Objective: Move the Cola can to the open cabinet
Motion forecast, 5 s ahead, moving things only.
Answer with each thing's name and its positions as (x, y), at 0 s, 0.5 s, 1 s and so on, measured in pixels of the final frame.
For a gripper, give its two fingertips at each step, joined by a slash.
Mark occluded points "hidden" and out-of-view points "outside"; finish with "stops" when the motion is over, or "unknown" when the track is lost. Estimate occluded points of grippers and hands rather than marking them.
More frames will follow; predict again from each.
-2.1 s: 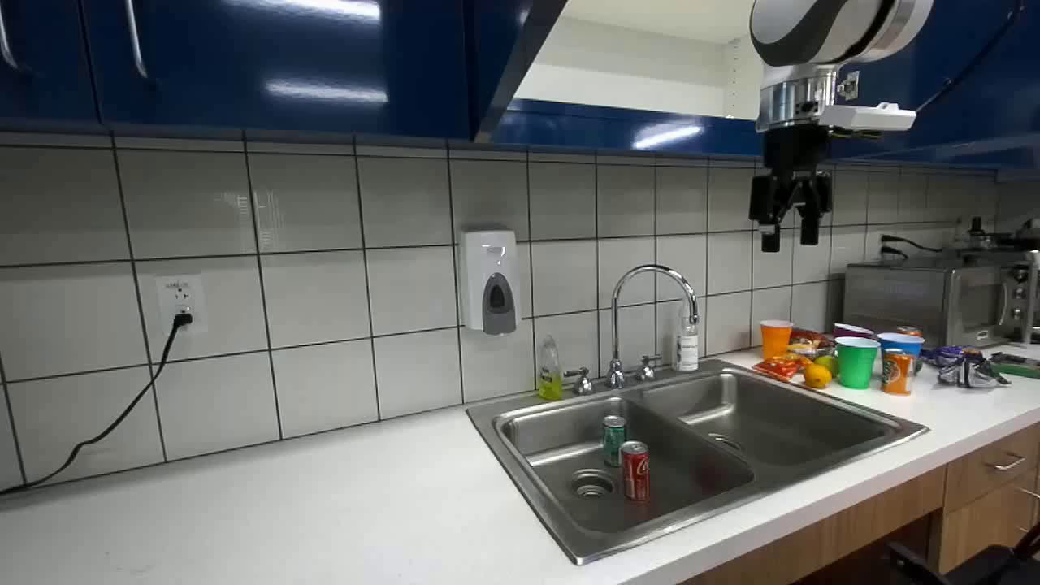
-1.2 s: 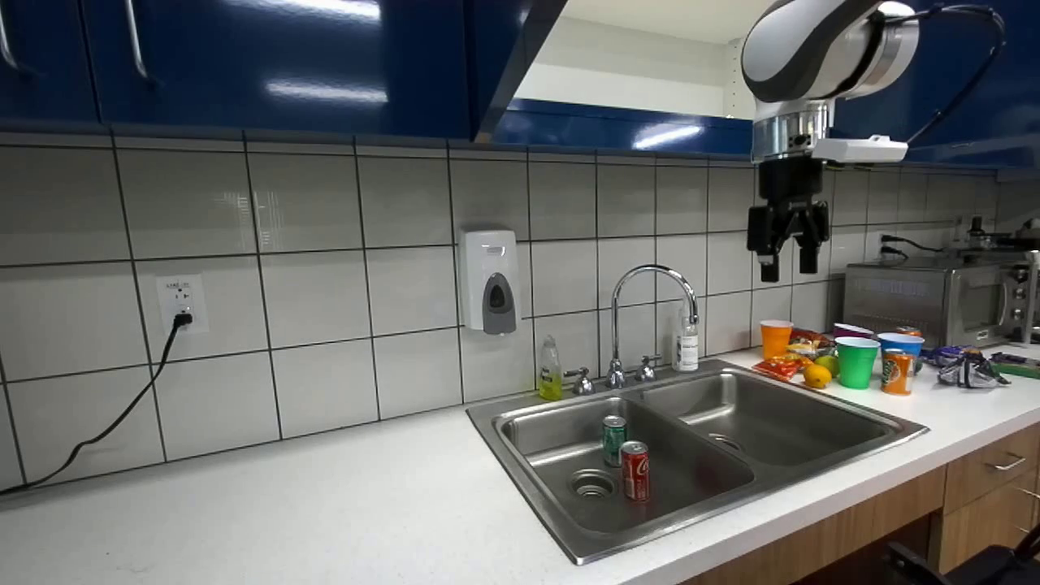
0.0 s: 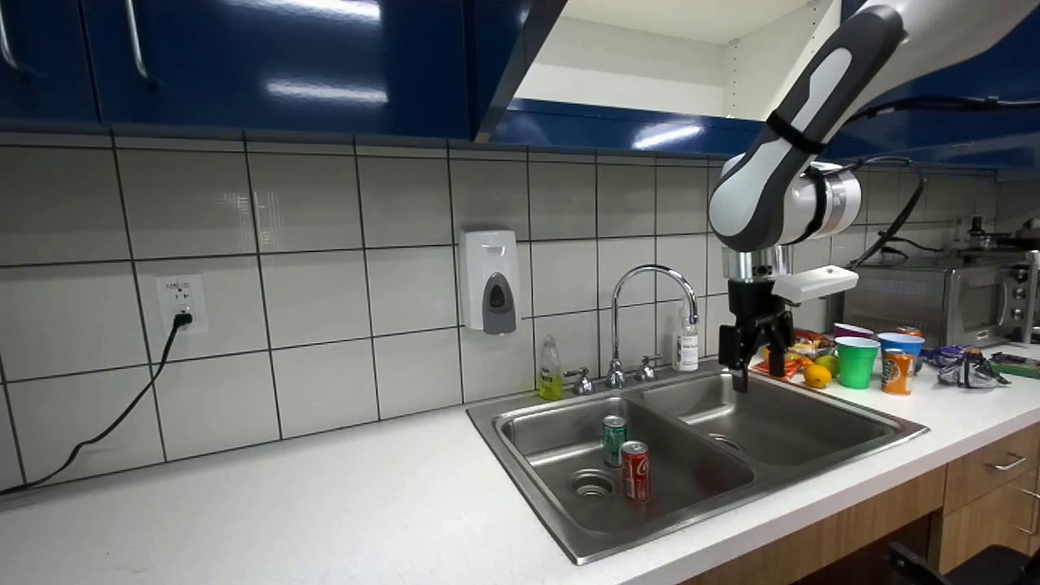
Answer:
gripper: (775, 376)/(744, 391) (763, 408)/(733, 425) (751, 437)/(721, 456) (739, 450)/(709, 470) (719, 452)/(688, 472) (703, 455)/(673, 476) (694, 454)/(664, 475) (683, 458)/(653, 480) (676, 458)/(646, 481) (670, 460)/(641, 483) (667, 461)/(637, 483)

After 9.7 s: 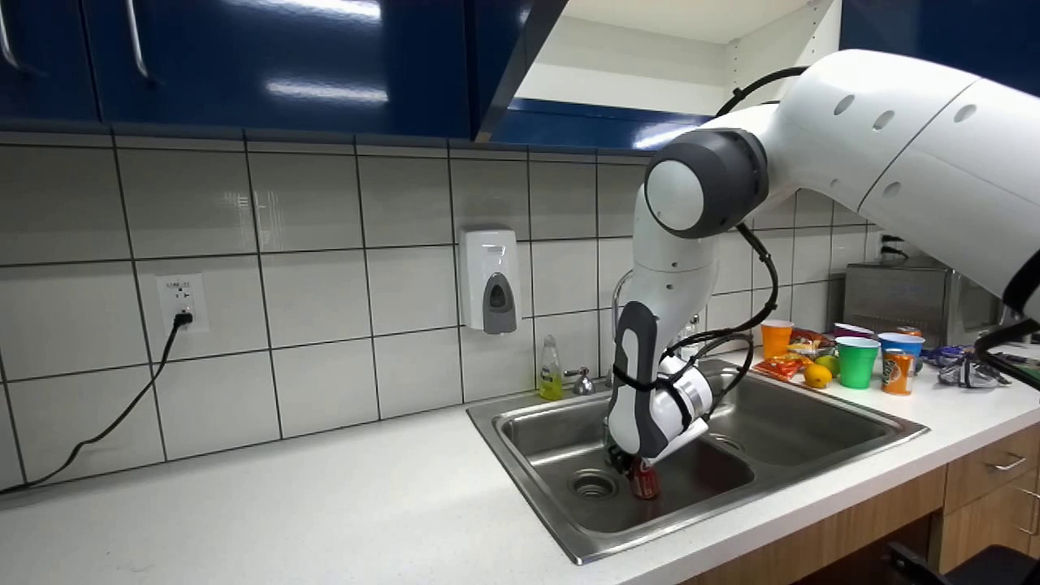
red cola can: (642, 470) (643, 464) (640, 456) (634, 441) (630, 425) (629, 414) (635, 409) (648, 406) (661, 400) (671, 392) (678, 378)
gripper: (651, 462)/(631, 477) (655, 457)/(635, 472) (650, 451)/(630, 466) (645, 434)/(625, 448) (637, 418)/(618, 432) (636, 405)/(617, 418) (643, 402)/(624, 415) (658, 401)/(638, 413) (669, 399)/(648, 410) (680, 391)/(659, 400) (687, 385)/(667, 394)

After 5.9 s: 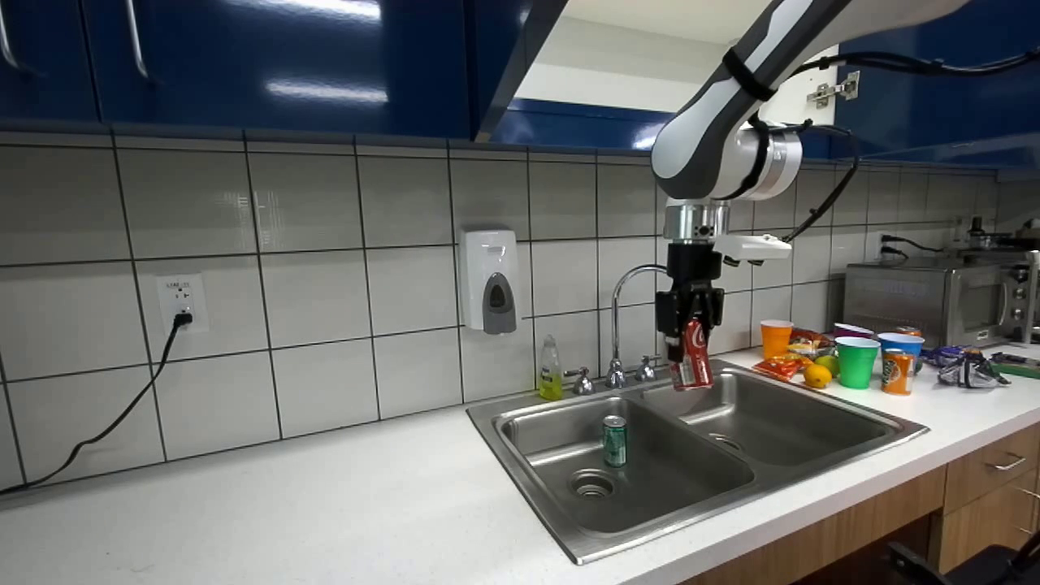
red cola can: (689, 354) (690, 327) (691, 300) (696, 272) (699, 246) (700, 224) (700, 205) (705, 182) (712, 155) (712, 139) (711, 136)
gripper: (698, 354)/(678, 361) (698, 328)/(678, 333) (699, 303)/(680, 307) (703, 274)/(685, 277) (707, 249)/(690, 251) (710, 226)/(693, 230) (709, 208)/(691, 211) (713, 187)/(695, 189) (721, 161)/(704, 161) (722, 143)/(703, 142) (720, 143)/(702, 142)

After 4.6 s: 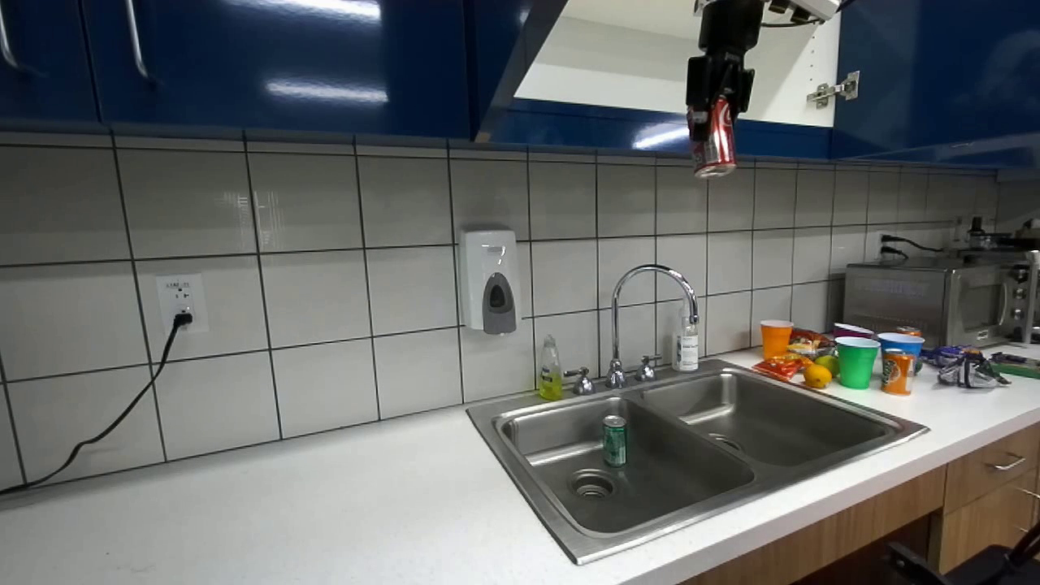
red cola can: (712, 136) (710, 136) (710, 138) (710, 140) (709, 137) (709, 122) (709, 105) (706, 86) (701, 67) (697, 50) (693, 37)
gripper: (721, 143)/(703, 142) (720, 143)/(702, 142) (720, 143)/(702, 142) (720, 147)/(702, 146) (718, 145)/(700, 145) (719, 129)/(701, 128) (720, 110)/(702, 110) (716, 91)/(697, 91) (710, 71)/(691, 72) (707, 52)/(687, 53) (705, 38)/(685, 40)

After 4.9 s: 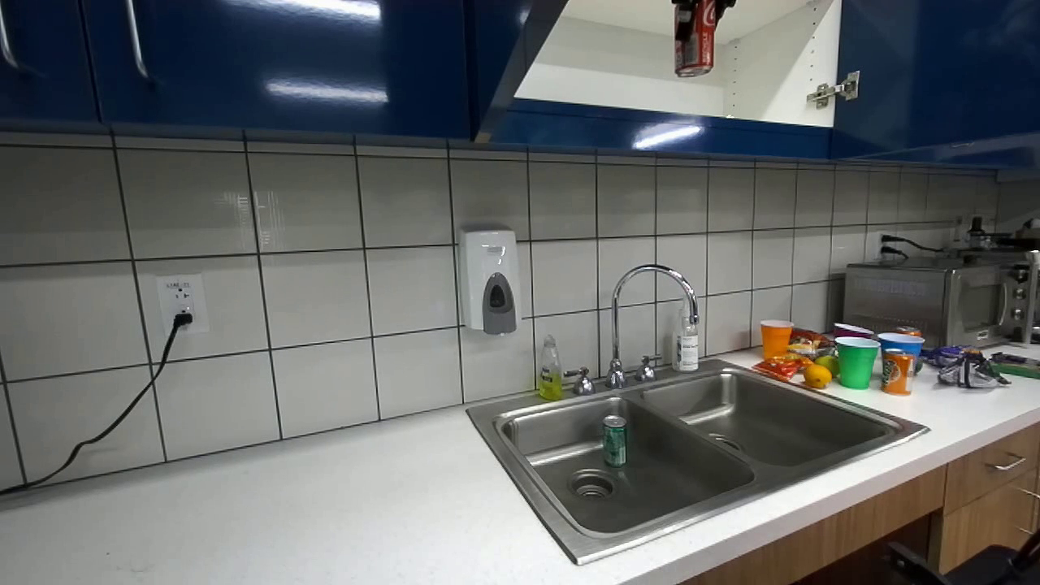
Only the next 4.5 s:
red cola can: (694, 37) (689, 37) (683, 37) (678, 43) (674, 48) (672, 53) (666, 59) (665, 62) (659, 71) (653, 82)
gripper: (705, 39)/(685, 41) (700, 35)/(680, 37) (694, 38)/(674, 41) (689, 45)/(669, 48) (686, 50)/(665, 54) (682, 57)/(662, 62) (678, 61)/(658, 67) (676, 64)/(656, 70) (671, 72)/(651, 79) (664, 84)/(645, 91)

